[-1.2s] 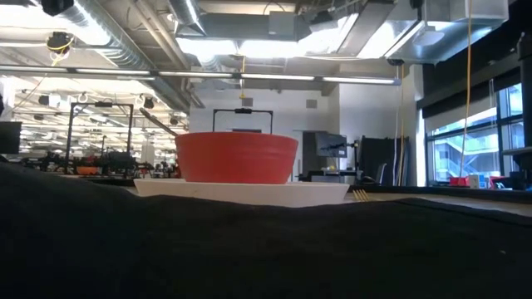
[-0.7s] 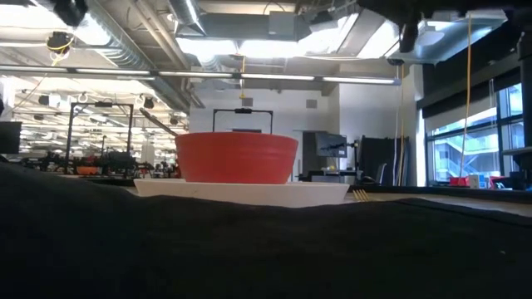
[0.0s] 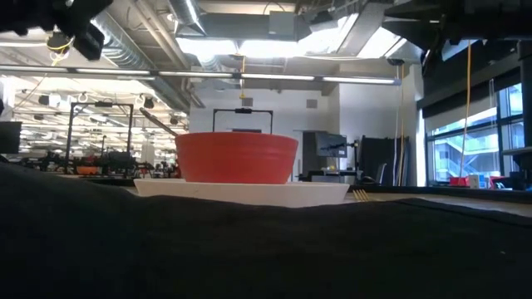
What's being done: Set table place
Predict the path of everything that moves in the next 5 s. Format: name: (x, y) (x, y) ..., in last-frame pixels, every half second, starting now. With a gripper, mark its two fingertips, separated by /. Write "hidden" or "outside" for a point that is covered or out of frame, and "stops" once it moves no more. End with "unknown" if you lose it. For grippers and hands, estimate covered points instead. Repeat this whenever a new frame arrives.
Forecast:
robot's left gripper: outside (114, 5)/outside (116, 28)/(104, 16) (116, 32)/(105, 20) stops
robot's right gripper: (383, 11)/(381, 21) outside/(388, 9) (389, 4)/(387, 15) (397, 9)/(392, 19) (409, 7)/(404, 17) (428, 12)/(421, 23) (427, 52)/(420, 60) (431, 95)/(425, 102) (415, 60)/(411, 67) (415, 57)/(411, 65) (409, 95)/(412, 102)

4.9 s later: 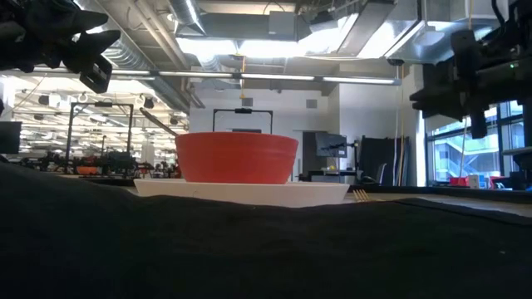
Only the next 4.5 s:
robot's right gripper: (409, 98)/(411, 105) (415, 74)/(412, 80) (434, 60)/(426, 67) stops

